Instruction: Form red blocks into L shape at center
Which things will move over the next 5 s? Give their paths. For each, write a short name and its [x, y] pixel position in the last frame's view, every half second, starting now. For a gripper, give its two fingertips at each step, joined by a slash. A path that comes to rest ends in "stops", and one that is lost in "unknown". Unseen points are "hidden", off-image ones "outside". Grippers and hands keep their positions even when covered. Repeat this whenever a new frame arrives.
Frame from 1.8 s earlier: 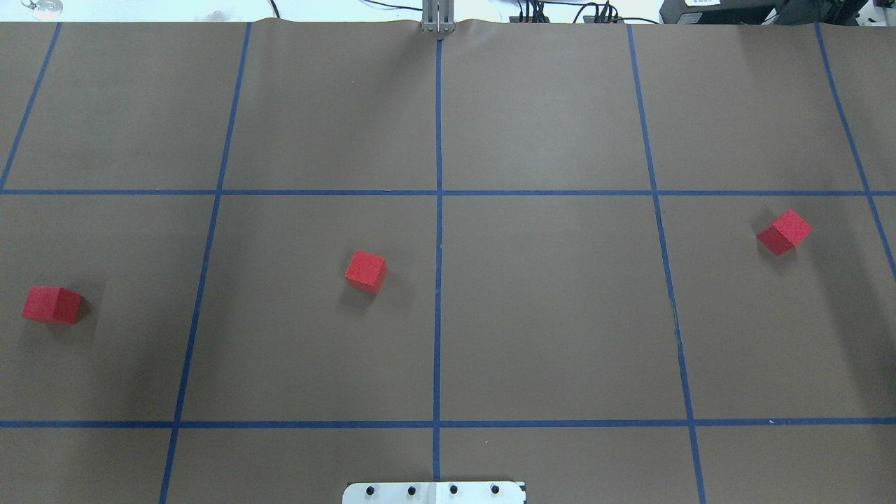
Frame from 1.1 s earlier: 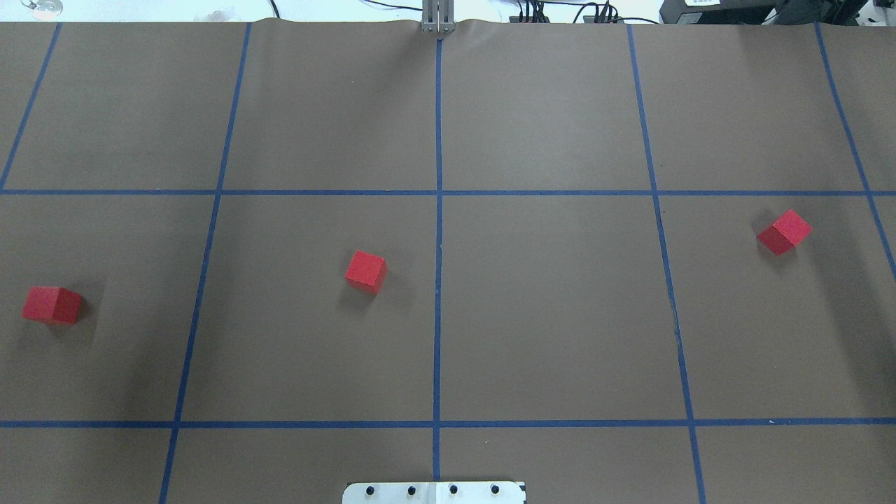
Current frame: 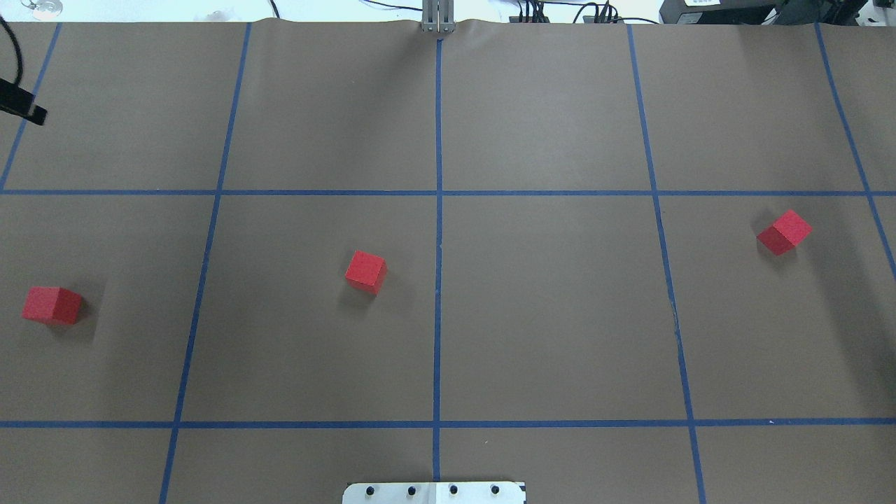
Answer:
red cube: [365, 272] [365, 272] [365, 272] [365, 272] [365, 272] [365, 272] [366, 272] [368, 274] [390, 267] [412, 257] [431, 248]
robot's left gripper: outside/[26, 115] [154, 164]/[212, 170] [263, 223]/[319, 234] [317, 243]/[371, 255] [330, 250]/[382, 263] [336, 257]/[387, 269] [344, 263]/[393, 274] [348, 265]/[391, 274] [370, 260]/[400, 266] [407, 247]/[437, 251] [424, 239]/[453, 241]

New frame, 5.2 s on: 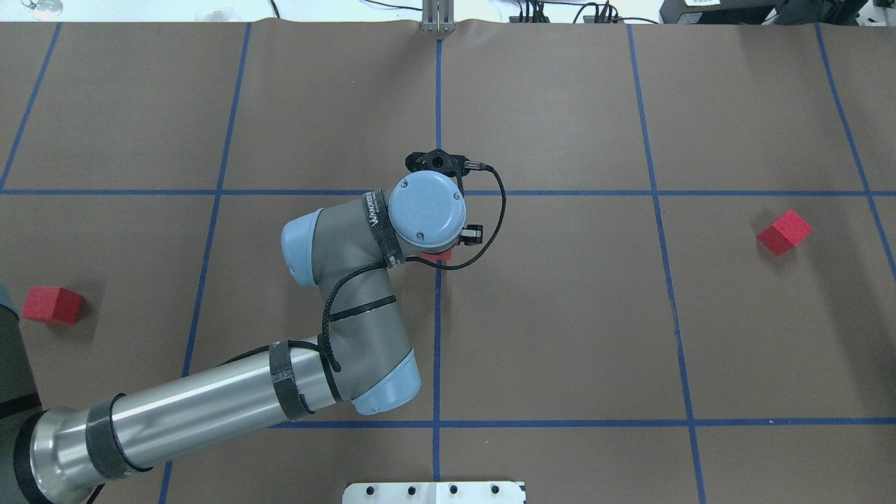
red cube: [784, 232] [784, 232] [784, 232] [784, 232] [784, 232] [784, 232] [784, 232] [784, 232] [783, 233] [779, 229] [768, 216]
robot's left gripper: [423, 236]/[452, 238] [422, 235]/[452, 236] [420, 232]/[452, 234] [412, 215]/[463, 216] [368, 156]/[426, 151] [260, 103]/[320, 97] [138, 76]/[200, 80] [116, 80]/[177, 87] [113, 84]/[173, 91] stops
robot's right gripper: outside outside outside outside outside [877, 208]/outside [829, 234]/[861, 208] [800, 240]/[830, 214] [782, 246]/[811, 219] [777, 249]/[804, 224] [762, 226]/[781, 210]

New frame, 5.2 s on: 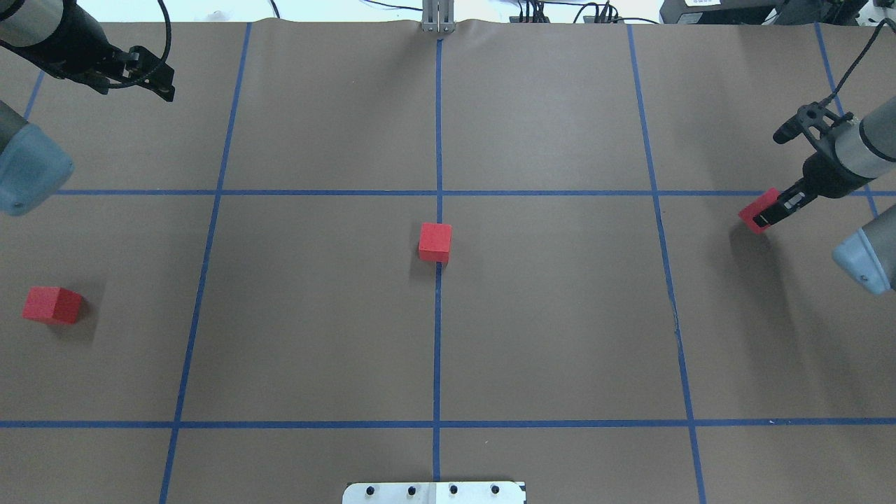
red cube: [764, 211] [660, 169] [558, 217] [477, 259] [437, 271] [432, 271] [435, 267] stops
robot's left gripper: [104, 91]/[164, 99] [65, 106]/[124, 119] [37, 102]/[95, 117] [17, 99]/[75, 113] [16, 100]/[73, 113] [15, 102]/[72, 114] [15, 102]/[72, 115] [13, 102]/[71, 115] [13, 102]/[70, 114] [13, 102]/[70, 115] [8, 108]/[65, 119]
robot's right gripper: [741, 204]/[761, 191] [653, 172]/[681, 164] [527, 227]/[560, 224] [431, 278]/[465, 278] [414, 279]/[447, 279] [417, 277]/[449, 277] [422, 270]/[453, 270] [420, 268]/[451, 268] [420, 267]/[451, 267] [414, 263]/[461, 263] [414, 247]/[466, 248]

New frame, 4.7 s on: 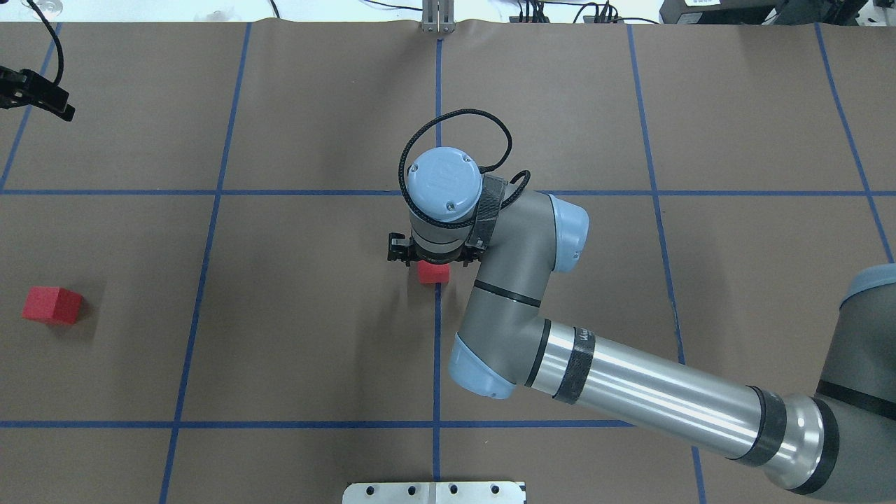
red cube: [52, 305] [52, 305] [52, 305] [52, 305] [52, 305] [52, 305] [52, 305] [53, 303] [58, 296] [116, 247] [229, 218]
robot's left gripper: [12, 103]/[69, 115] outside/[51, 138] outside/[48, 179] [15, 236]/[68, 235] [13, 269]/[66, 268] [21, 287]/[74, 287] [27, 300]/[78, 300] [30, 301]/[78, 302] [46, 299]/[76, 300] [91, 248]/[124, 246] [207, 215]/[236, 200]
robot's right gripper: [412, 261]/[464, 261] [423, 222]/[476, 225] [503, 176]/[556, 178] [599, 161]/[651, 154] [628, 160]/[679, 153] [631, 161]/[682, 154] [631, 161]/[683, 154] [631, 161]/[682, 154] [632, 162]/[683, 155] [635, 163]/[686, 156] [655, 166]/[706, 156]

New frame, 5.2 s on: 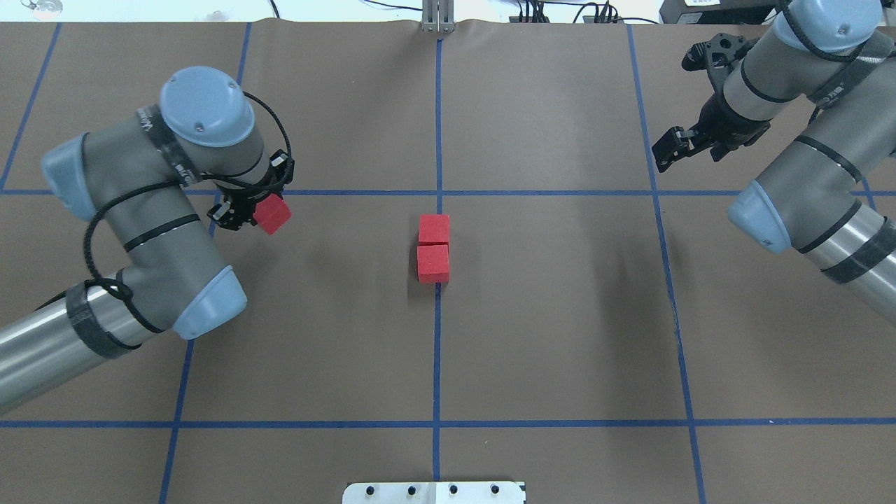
red cube: [267, 213] [305, 215] [342, 217] [369, 218] [381, 219] [390, 220] [396, 228] stops
robot's left gripper: [242, 218]/[267, 199] [313, 206]/[325, 180] [342, 214]/[350, 189] [361, 234]/[367, 209] [373, 231]/[379, 206] [382, 231]/[388, 206] [388, 242]/[394, 217] [390, 243]/[396, 218] stops

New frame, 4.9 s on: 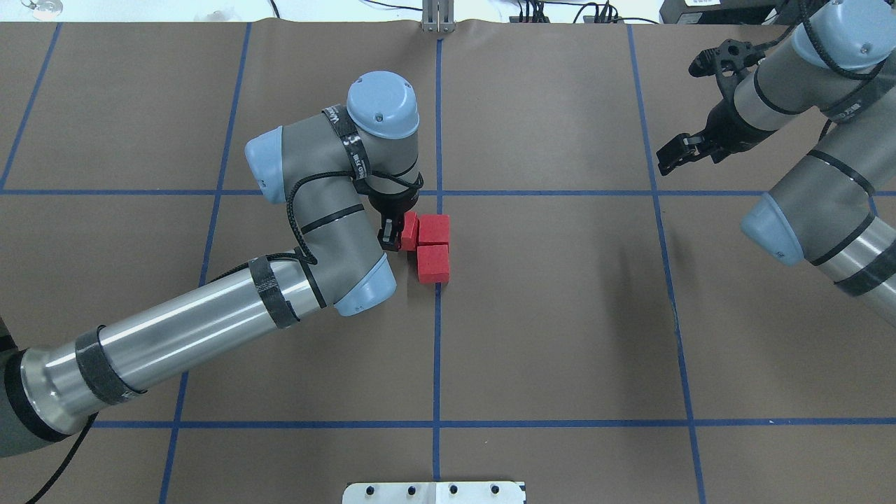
robot's left gripper: [395, 244]/[401, 218] [395, 245]/[401, 218] [392, 251]/[402, 207] [361, 224]/[374, 177] [239, 214]/[279, 175] [94, 193]/[157, 174] outside/[12, 168] outside outside outside outside
robot's right gripper: [663, 170]/[711, 158] [663, 169]/[711, 158] [662, 169]/[711, 157] [682, 151]/[730, 143] [756, 141]/[804, 133] [877, 141]/outside outside outside outside outside outside

